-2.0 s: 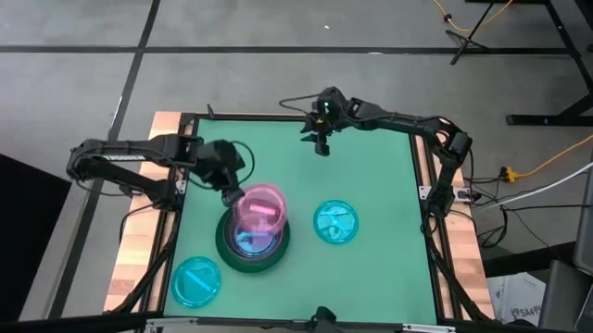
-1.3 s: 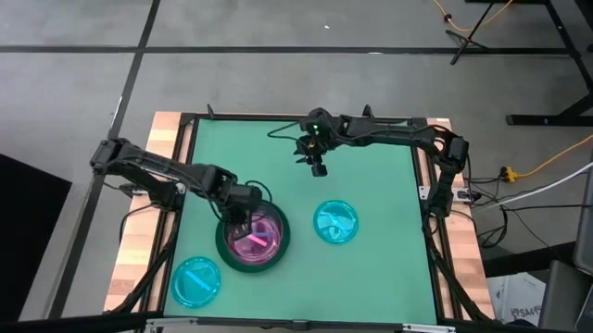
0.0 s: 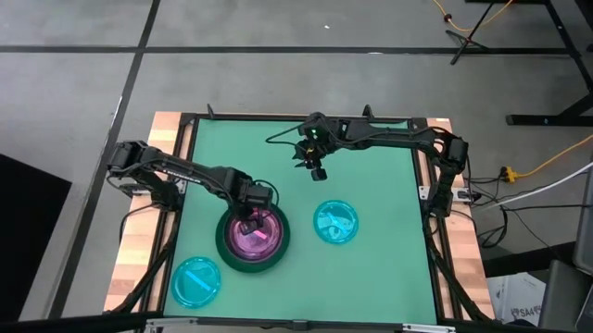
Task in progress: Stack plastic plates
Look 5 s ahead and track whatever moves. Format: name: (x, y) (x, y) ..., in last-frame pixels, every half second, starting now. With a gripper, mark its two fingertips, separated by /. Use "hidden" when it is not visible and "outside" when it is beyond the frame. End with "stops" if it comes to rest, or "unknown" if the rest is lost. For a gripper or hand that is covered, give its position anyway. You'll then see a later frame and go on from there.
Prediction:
robot's left gripper: (245, 214)/(246, 214) (242, 217)/(245, 223) (239, 218)/(242, 224) (235, 213)/(238, 219) (233, 213)/(236, 219) (217, 238)/(217, 246) (208, 249)/(207, 256) (203, 252)/(203, 259) (202, 254)/(202, 261) stops
robot's right gripper: (296, 166)/(294, 159) (296, 166)/(294, 159) (296, 165)/(295, 158) (297, 166)/(295, 159) (311, 168)/(309, 162) (310, 177)/(308, 170) (309, 192)/(305, 185) stops

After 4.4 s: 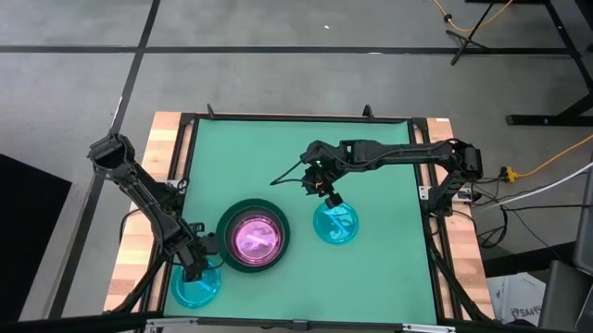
translucent blue plate: (196, 282) (197, 283) (199, 284) (201, 291) (210, 298) (231, 297) (256, 276) (260, 249) (256, 237) stops
robot's left gripper: (203, 257)/(203, 264) (203, 257)/(202, 264) (201, 261)/(201, 261) (202, 268)/(202, 268) (207, 276)/(207, 277) (225, 276)/(225, 276) (253, 251)/(253, 251) (251, 227)/(251, 227) (246, 218)/(246, 218) stops

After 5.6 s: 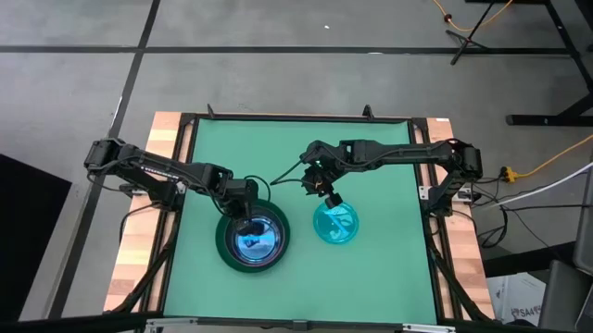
robot's right gripper: (307, 193)/(304, 187) (313, 195)/(309, 189) (324, 195)/(320, 188) (333, 201)/(329, 195) (333, 198)/(330, 192) (338, 202)/(335, 196) (339, 204)/(337, 198) (339, 202)/(337, 197) (339, 204)/(337, 199) (338, 203)/(338, 203) (327, 202)/(327, 202)

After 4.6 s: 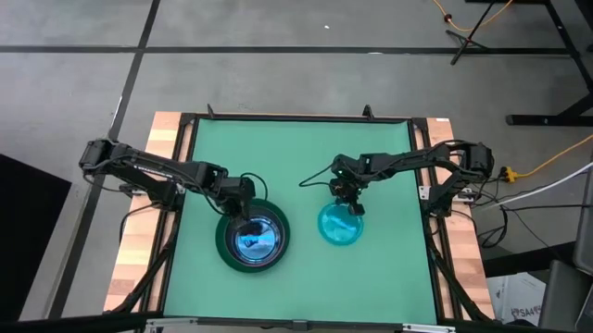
translucent blue plate: (340, 223) (321, 222) (303, 221) (286, 218) (263, 226) (258, 232) (258, 234) (258, 236) (259, 238) stops
robot's left gripper: (246, 214)/(247, 217) (238, 207)/(239, 210) (229, 189)/(229, 193) (235, 181)/(235, 186) (224, 181)/(223, 185) (214, 180)/(213, 184) (220, 184)/(220, 188) (222, 185)/(221, 188) (231, 190)/(231, 194) stops
robot's right gripper: (337, 203)/(337, 203) (325, 202)/(325, 202) (307, 199)/(307, 199) (287, 195)/(287, 195) (264, 200)/(264, 200) (256, 206)/(256, 206) (257, 207)/(257, 207) (258, 212)/(258, 212) (259, 211)/(259, 211) (259, 218)/(259, 218) (260, 220)/(258, 216)

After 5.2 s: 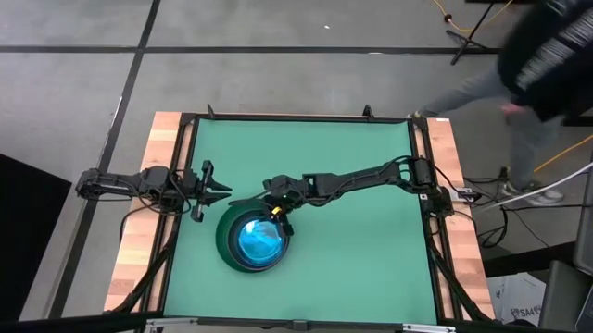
robot's right gripper: (260, 220)/(258, 215) (265, 219)/(264, 214) (273, 210)/(271, 205) (296, 190)/(294, 184) (343, 171)/(341, 165) (380, 155)/(379, 148) (384, 168)/(384, 162) (393, 173)/(393, 167) (376, 189)/(376, 183) (372, 199)/(372, 193) (375, 198)/(375, 192)

